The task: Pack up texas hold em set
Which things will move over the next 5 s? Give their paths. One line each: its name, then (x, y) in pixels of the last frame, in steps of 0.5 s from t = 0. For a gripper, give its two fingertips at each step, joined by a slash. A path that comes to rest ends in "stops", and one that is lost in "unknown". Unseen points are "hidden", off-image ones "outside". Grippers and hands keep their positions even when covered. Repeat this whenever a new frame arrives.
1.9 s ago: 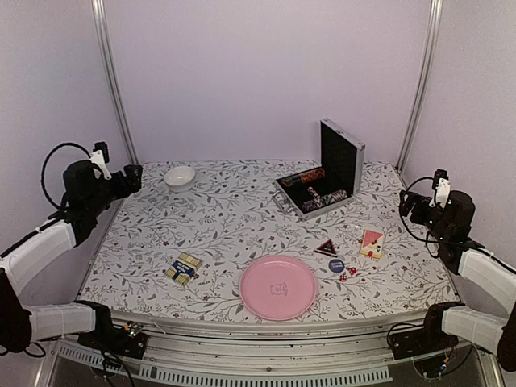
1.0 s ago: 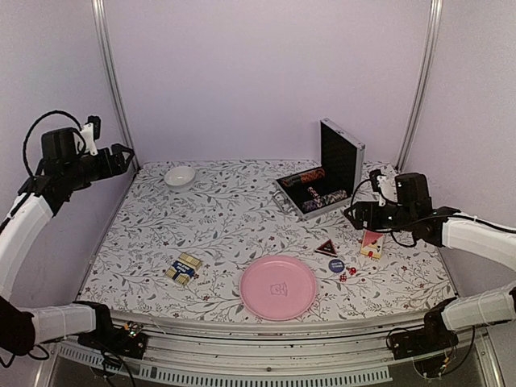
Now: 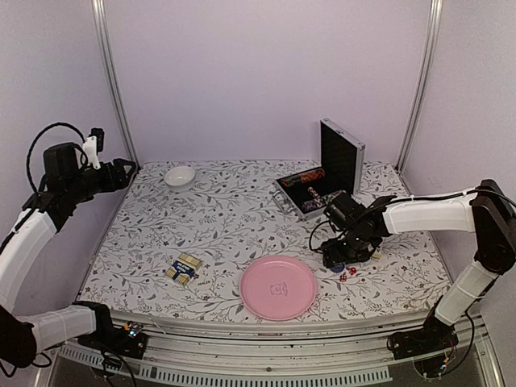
blue small blind button: (336, 265) (336, 265) (336, 265) (337, 266) (330, 255) (322, 216) hidden (303, 194) stops
robot's right gripper: (325, 263)/(349, 259) (327, 263)/(346, 259) (330, 266)/(346, 262) (329, 266)/(344, 263) (323, 254)/(338, 252) (314, 216)/(328, 215) (306, 182)/(318, 181) (300, 193)/(311, 191) (296, 192)/(310, 190) (294, 187)/(310, 184) (296, 170)/(310, 169)

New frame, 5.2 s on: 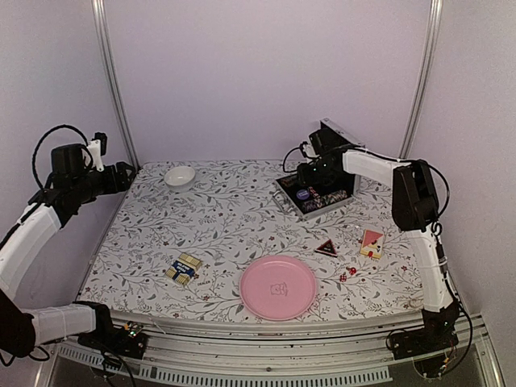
robot's right gripper: (298, 180)/(309, 179) (303, 187)/(310, 187) (304, 190)/(309, 190) (302, 193)/(308, 192) (299, 193)/(306, 193) (278, 161)/(300, 155) (215, 257)/(236, 236) (204, 290)/(224, 266) (202, 291)/(217, 271) (200, 288)/(211, 274) (203, 282)/(212, 272)

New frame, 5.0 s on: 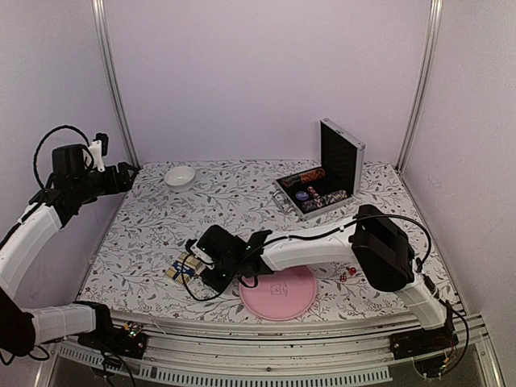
robot's right gripper: (206, 279)/(216, 269) (246, 231)/(258, 224) (299, 199)/(310, 195) (315, 179)/(325, 177) (314, 187)/(325, 184) (315, 187)/(326, 184) (318, 185)/(329, 182) (317, 188)/(331, 184) (314, 183)/(329, 179) (287, 173)/(302, 168) (285, 196)/(297, 191)

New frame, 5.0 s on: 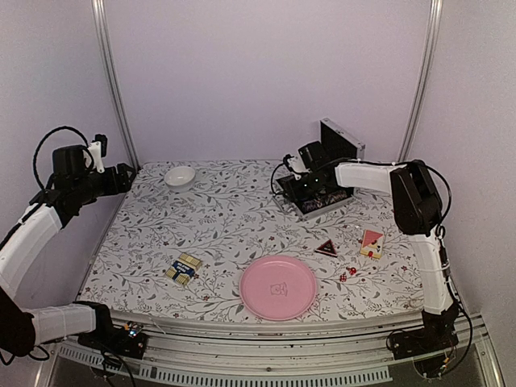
aluminum poker case: (322, 176) (322, 176) (322, 177) (313, 188) (297, 205) (292, 210) stops
pink plate: (278, 287) (278, 287) (278, 287) (278, 287) (278, 291) (277, 298) stops
robot's left gripper: (111, 175)/(135, 172) (111, 175)/(135, 172) (111, 175)/(135, 172) (110, 175)/(134, 171) (110, 174)/(134, 169) (109, 130)/(135, 122) (92, 143)/(120, 134) stops
robot's right gripper: (284, 195)/(297, 190) (285, 203)/(295, 200) (287, 203)/(290, 202) (279, 221)/(282, 220) (255, 246)/(259, 244) (273, 234)/(294, 229) (335, 272)/(353, 276) (336, 276)/(348, 278) (338, 275)/(344, 275) (339, 276)/(345, 276) (340, 272)/(343, 272)

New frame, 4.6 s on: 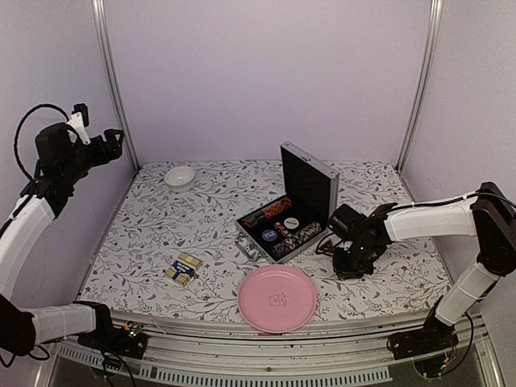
robot's right gripper: (340, 276)/(344, 276) (333, 265)/(337, 265) (284, 228)/(288, 227) (282, 219)/(285, 218) (275, 215)/(277, 214) (273, 220)/(276, 219) (275, 223)/(277, 221) (275, 223)/(278, 222) (276, 224)/(278, 222) (277, 225)/(279, 223) (277, 230)/(283, 225)

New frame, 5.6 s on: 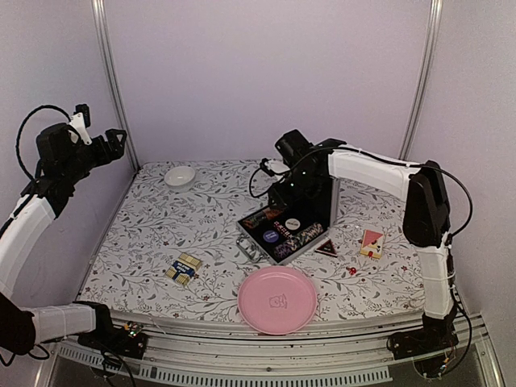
robot's right gripper: (269, 208)/(281, 201) (298, 240)/(314, 231) (343, 263)/(358, 261) (349, 272)/(358, 269) (351, 272)/(358, 270) (351, 271)/(357, 269) (352, 271)/(356, 269) (349, 264)/(352, 263) (289, 231)/(292, 229) (278, 215)/(281, 214) (274, 216)/(277, 214)

